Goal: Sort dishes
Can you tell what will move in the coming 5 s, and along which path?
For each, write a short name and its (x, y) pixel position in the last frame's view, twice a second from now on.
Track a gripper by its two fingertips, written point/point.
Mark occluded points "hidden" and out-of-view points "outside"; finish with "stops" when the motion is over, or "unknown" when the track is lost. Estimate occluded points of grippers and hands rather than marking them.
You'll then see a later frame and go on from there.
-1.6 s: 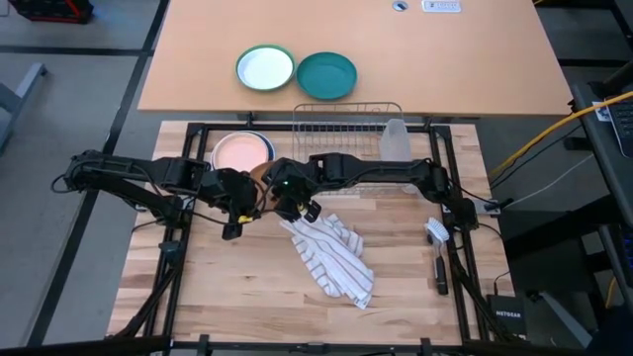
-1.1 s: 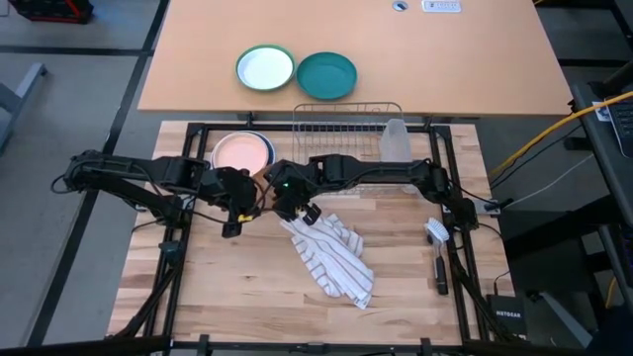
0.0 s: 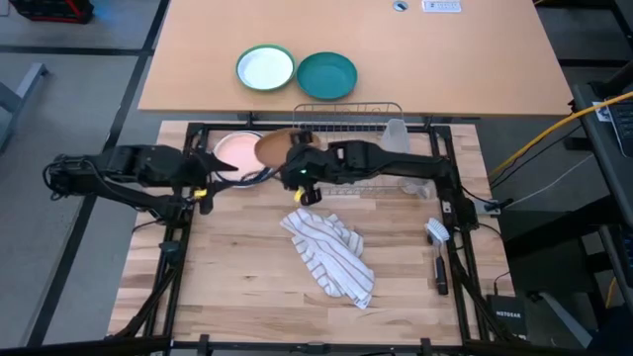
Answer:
wooden plate: (286, 149) (327, 145) (356, 140) (351, 135) (354, 135) (349, 137) (347, 137) (350, 141) (352, 147) stops
robot's left gripper: (238, 169)/(240, 181) (246, 171)/(248, 182) (260, 180)/(261, 191) (264, 184)/(266, 195) (264, 184)/(266, 195) (264, 184)/(266, 195) (260, 185)/(261, 196) (259, 187)/(261, 198) (253, 193)/(254, 204) stops
robot's right gripper: (289, 166)/(289, 161) (353, 149)/(355, 144) (342, 141)/(345, 138) (341, 132)/(345, 130) (345, 127)/(349, 126) (340, 131)/(344, 130) (336, 132)/(341, 131) (339, 137)/(343, 137) (345, 142)/(350, 142) (342, 146)/(352, 145) (345, 154)/(358, 152)

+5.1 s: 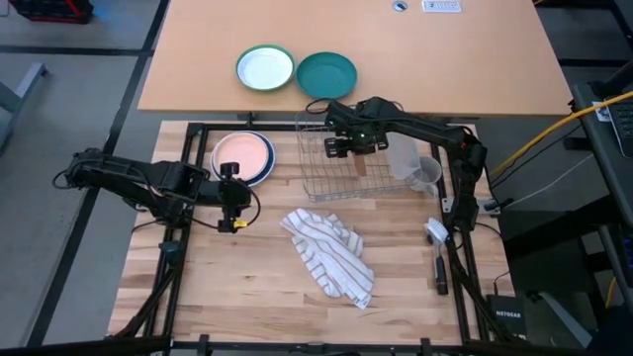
pink plate: (240, 155) (240, 155) (240, 155) (240, 155) (240, 155) (240, 155) (241, 155) (243, 154) (243, 156) (243, 163) (246, 179)
robot's left gripper: (250, 193)/(250, 204) (251, 193)/(250, 204) (251, 193)/(250, 204) (250, 188)/(251, 199) (245, 173)/(250, 182) (250, 163)/(256, 169) (252, 172)/(257, 179) (260, 171)/(261, 172) (258, 177)/(258, 177) (255, 185)/(255, 186) (251, 203)/(251, 203)
robot's right gripper: (344, 156)/(358, 154) (359, 150)/(373, 147) (367, 142)/(380, 136) (377, 116)/(389, 106) (354, 134)/(361, 119) (353, 202)/(348, 187) (362, 231)/(353, 217) (355, 225)/(347, 211) (337, 221)/(330, 207) (324, 219)/(316, 207) (310, 201)/(300, 192)

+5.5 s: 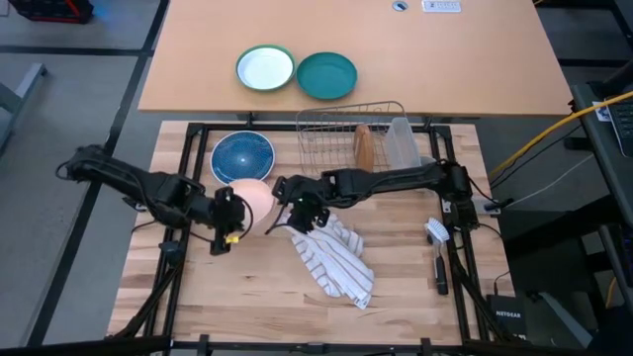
pink plate: (246, 203) (251, 223) (254, 228) stops
robot's left gripper: (244, 228)/(244, 228) (250, 250)/(250, 250) (253, 255)/(253, 255) stops
robot's right gripper: (290, 213)/(279, 205) (287, 222)/(275, 215) (287, 229)/(275, 223) (291, 225)/(279, 218) (292, 224)/(279, 219) (290, 232)/(280, 232) (288, 234)/(280, 233) (287, 226)/(279, 226) (287, 226)/(280, 227) (283, 226)/(283, 226) (283, 230)/(283, 230)

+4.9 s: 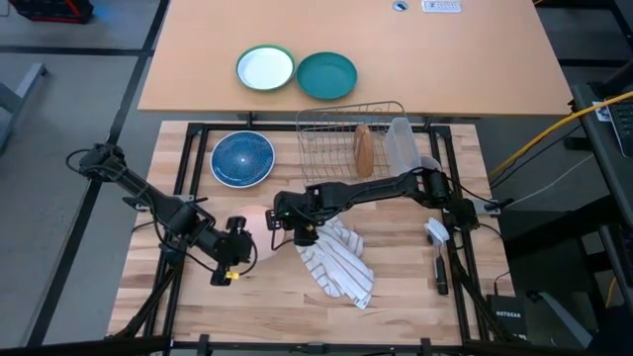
pink plate: (254, 232) (253, 234) (252, 234) (252, 233) (249, 230) (246, 226) (249, 228) (255, 231) (249, 227) (241, 209) (248, 168)
white plate: hidden hidden hidden hidden (250, 234) (248, 231) (249, 235) (252, 239) (251, 245) stops
robot's left gripper: (251, 258)/(251, 259) (251, 258)/(251, 259) (251, 258)/(251, 259) (252, 256)/(252, 257) (250, 259)/(249, 261) (242, 262)/(242, 264) (243, 263)/(243, 265) (247, 262)/(246, 270) (237, 259)/(237, 268) (216, 246)/(216, 256) (218, 235)/(220, 245)
robot's right gripper: (283, 229)/(283, 229) (283, 235)/(282, 235) (281, 236)/(279, 236) (281, 237)/(279, 237) (279, 234)/(278, 234) (277, 224)/(277, 224) (280, 232)/(279, 232) (281, 233)/(281, 233) (279, 229)/(278, 229) (271, 223)/(271, 223) (265, 202)/(265, 202)

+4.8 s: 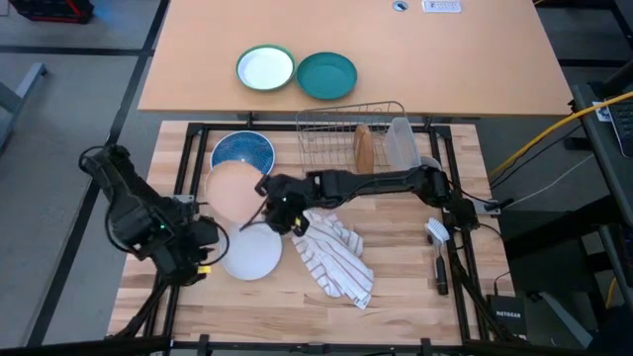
pink plate: (235, 191) (268, 133) (304, 141) (331, 147) (326, 137) (344, 108) (395, 118) (372, 134) (365, 138) (357, 141) (351, 145)
robot's left gripper: (213, 239)/(214, 249) (223, 230)/(226, 239) (234, 232)/(238, 240) (242, 230)/(246, 237) (246, 234)/(249, 241) (247, 231)/(250, 238) (249, 223)/(254, 229) stops
robot's right gripper: (264, 213)/(264, 213) (280, 168)/(280, 168) (330, 152)/(330, 152) (310, 164)/(310, 164) (319, 155)/(319, 155) (345, 114)/(345, 114) (400, 145)/(400, 145) (368, 160)/(368, 160) (347, 163)/(347, 163) (350, 154)/(350, 154) (351, 159)/(351, 159)

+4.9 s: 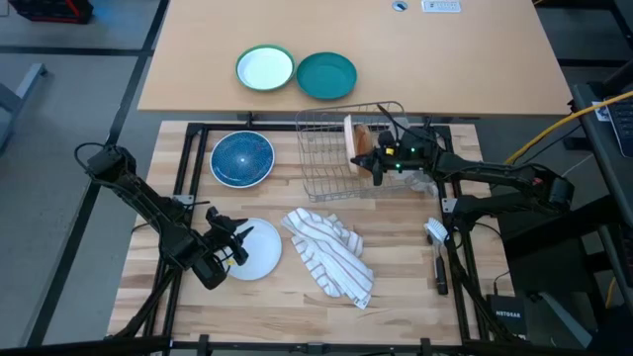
robot's left gripper: (250, 221)/(254, 227) (250, 221)/(254, 227) (250, 221)/(254, 227) (250, 221)/(254, 227) (250, 221)/(254, 227) (250, 221)/(254, 227) (250, 221)/(254, 227) (250, 226)/(254, 233) (253, 232)/(255, 241) (240, 234)/(241, 243) (240, 233)/(241, 243)
robot's right gripper: (351, 160)/(351, 160) (350, 159)/(350, 159) (348, 168)/(348, 168) (351, 168)/(351, 168) (355, 158)/(357, 156) (351, 168)/(354, 163) (355, 156)/(357, 149) (342, 188)/(342, 178) (294, 248)/(290, 238) (285, 265)/(278, 258) (283, 265)/(276, 259)

